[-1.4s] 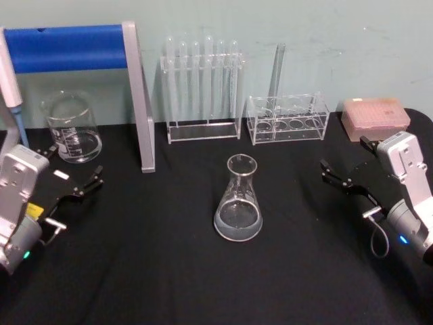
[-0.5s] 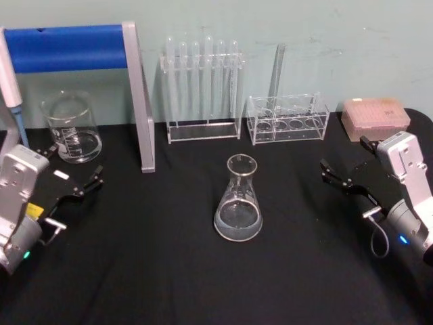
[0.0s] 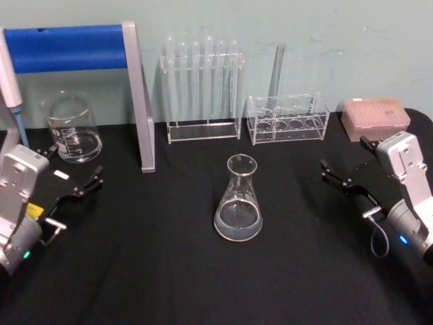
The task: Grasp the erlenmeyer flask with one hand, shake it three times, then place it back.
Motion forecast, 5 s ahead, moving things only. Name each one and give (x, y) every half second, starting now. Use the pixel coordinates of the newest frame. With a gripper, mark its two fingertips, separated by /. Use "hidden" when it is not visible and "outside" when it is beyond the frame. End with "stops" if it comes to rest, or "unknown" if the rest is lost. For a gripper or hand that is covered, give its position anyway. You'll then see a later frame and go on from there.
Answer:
robot's right gripper: (325, 162)/(363, 140) (325, 162)/(363, 140) (325, 162)/(363, 140) (326, 162)/(363, 140) (323, 175)/(360, 152) (299, 194)/(334, 168) (269, 204)/(301, 176) (249, 196)/(280, 169) (231, 191)/(261, 164) (219, 184)/(249, 158) (219, 182)/(249, 157)

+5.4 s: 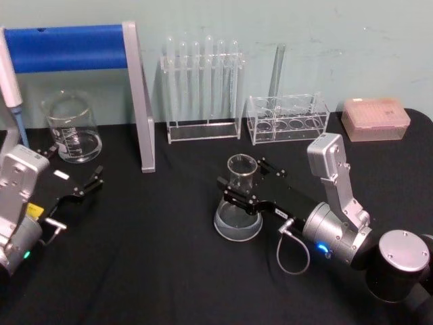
glass erlenmeyer flask: (239, 202) (239, 202) (244, 192) (248, 182) (252, 175) (249, 178) (232, 190) (207, 210) (192, 229) (223, 196) (274, 164)
robot's right gripper: (221, 180)/(246, 159) (227, 175)/(241, 163) (232, 168)/(246, 157) (238, 149)/(253, 137) (242, 144)/(258, 133) (239, 147)/(255, 135) (220, 159)/(235, 146) (183, 190)/(197, 173) (166, 211)/(179, 192) (205, 168)/(220, 154) (267, 131)/(284, 122)

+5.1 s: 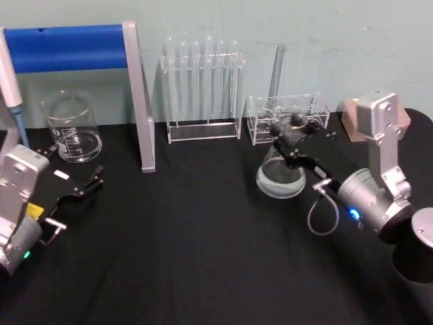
glass erlenmeyer flask: (284, 158) (300, 150) (273, 162) (248, 178) (222, 194) (223, 192) (262, 163) (292, 146) (286, 150) (253, 169) (231, 183)
robot's right gripper: (276, 126)/(294, 118) (303, 115)/(321, 108) (264, 131)/(282, 122) (214, 161)/(229, 147) (188, 179)/(202, 162) (205, 163)/(220, 149) (253, 130)/(269, 120) (289, 113)/(306, 105) (286, 116)/(303, 107) (239, 140)/(255, 128) (208, 164)/(223, 150)

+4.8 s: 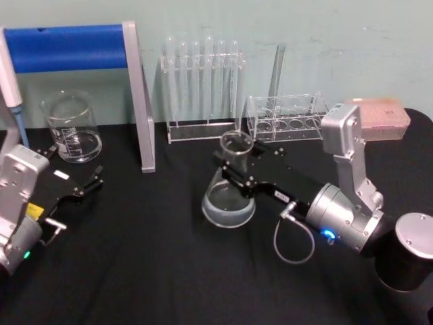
glass erlenmeyer flask: (231, 183) (232, 185) (233, 186) (256, 170) (288, 151) (288, 152) (268, 165) (259, 174) (250, 183) (246, 191) (245, 200)
robot's right gripper: (219, 154)/(233, 141) (195, 179)/(209, 163) (208, 169)/(222, 154) (247, 138)/(263, 128) (286, 118)/(303, 110) (293, 115)/(310, 108) (259, 132)/(275, 122) (238, 146)/(253, 135) (235, 152)/(250, 141) (234, 163)/(249, 152) (232, 172)/(247, 161)

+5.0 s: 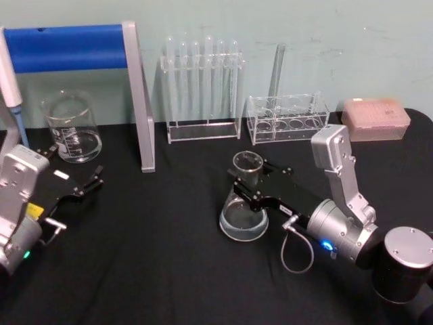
robot's right gripper: (232, 172)/(247, 161) (231, 176)/(245, 165) (230, 178)/(245, 167) (226, 183)/(248, 166) (222, 186)/(254, 162) (228, 189)/(259, 165) (252, 206)/(282, 179) (284, 191)/(317, 168) (304, 160)/(343, 143) (304, 157)/(343, 138) (303, 157)/(342, 138)

